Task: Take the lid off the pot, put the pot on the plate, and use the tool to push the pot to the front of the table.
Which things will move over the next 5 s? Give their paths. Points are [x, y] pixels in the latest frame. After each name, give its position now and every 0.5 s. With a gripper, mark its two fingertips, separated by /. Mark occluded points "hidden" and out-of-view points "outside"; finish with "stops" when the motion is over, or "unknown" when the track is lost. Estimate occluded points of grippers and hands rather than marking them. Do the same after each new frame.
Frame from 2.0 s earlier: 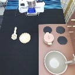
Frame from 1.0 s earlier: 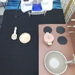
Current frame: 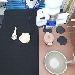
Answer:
pink pot lid: [49, 37] [49, 37] [49, 37] [49, 37] [49, 37] [48, 38] [48, 38] [49, 34] [49, 29] [48, 26] [47, 27]
gripper: [45, 28]/[55, 27] [45, 34]/[54, 33] [44, 37]/[53, 36] [44, 38]/[52, 38] [44, 38]/[52, 38] [46, 38]/[49, 38] [47, 38]/[48, 38] [48, 35]/[49, 35] [48, 30]/[49, 30] [47, 26]/[48, 25] [46, 25]/[47, 25]

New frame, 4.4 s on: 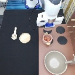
pink pot lid: [48, 26] [47, 27] [47, 28] [47, 29] [47, 29] stops
gripper: [48, 26]/[48, 26] [46, 25]/[47, 25] [46, 27]/[47, 27] [47, 30]/[47, 30] [47, 29]/[49, 29] [45, 26]/[52, 26] [43, 26]/[52, 26] [41, 29]/[50, 29] [39, 36]/[48, 36] [39, 39]/[47, 39] [40, 39]/[48, 39]

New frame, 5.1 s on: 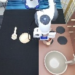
pink pot with food: [47, 39] [47, 39] [48, 39] [49, 39] [49, 39] [49, 39] [49, 39] [49, 39] [49, 39] [49, 39] [48, 40]
gripper: [40, 38]/[48, 39] [42, 38]/[47, 38] [43, 38]/[47, 38] [45, 37]/[47, 37] [46, 37]/[46, 37] [46, 35]/[46, 35] [43, 36]/[48, 36] [42, 36]/[50, 36] [41, 38]/[49, 38] [41, 39]/[49, 39] [42, 39]/[48, 39]

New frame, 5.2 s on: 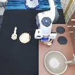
pink pot with food: [48, 40] [48, 40] [48, 41] [47, 39] [44, 37] [41, 36] [35, 35] [30, 35] [26, 34] [24, 34] [24, 35]
gripper: [43, 39]/[47, 39] [43, 39]/[47, 39] [43, 40]/[48, 40] [41, 38]/[46, 38] [39, 36]/[44, 36] [35, 34]/[40, 35] [29, 34]/[35, 34] [24, 34]/[29, 34] [20, 33]/[25, 33] [18, 33]/[22, 33] [19, 35]/[23, 35]

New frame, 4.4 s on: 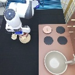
pink pot with food: [23, 34] [24, 35] [24, 36] [25, 37] stops
gripper: [18, 33]/[23, 33] [19, 35]/[23, 35] [20, 36]/[24, 36] [19, 36]/[25, 36] [16, 32]/[24, 32] [10, 30]/[19, 30] [8, 27]/[17, 27] [12, 26]/[19, 27] [12, 29]/[18, 29] [12, 30]/[19, 30] [15, 31]/[18, 31]

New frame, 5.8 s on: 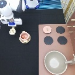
pink pot with food: [25, 37] [25, 37] [25, 37] [25, 37] [25, 37] [24, 41] [24, 46] [24, 52] [23, 57] [23, 62] [23, 65]
cream plate: [25, 38] [25, 38] [25, 38] [25, 38] [25, 39] [25, 42] [25, 48] [25, 53] [24, 57] [24, 62] [24, 65]
cream slotted spatula: [13, 28] [16, 24] [22, 23] [25, 22] [25, 24] [24, 29] [24, 33] [23, 38] [22, 43] [22, 47] [23, 50]
gripper: [13, 26]/[15, 26] [16, 21]/[17, 21] [21, 20]/[23, 20] [25, 19]/[27, 19] [24, 21]/[26, 21] [23, 26]/[25, 26] [23, 31]/[25, 31] [23, 35]/[24, 35] [22, 39]/[24, 39] [21, 42]/[22, 42] [23, 45]/[25, 45]

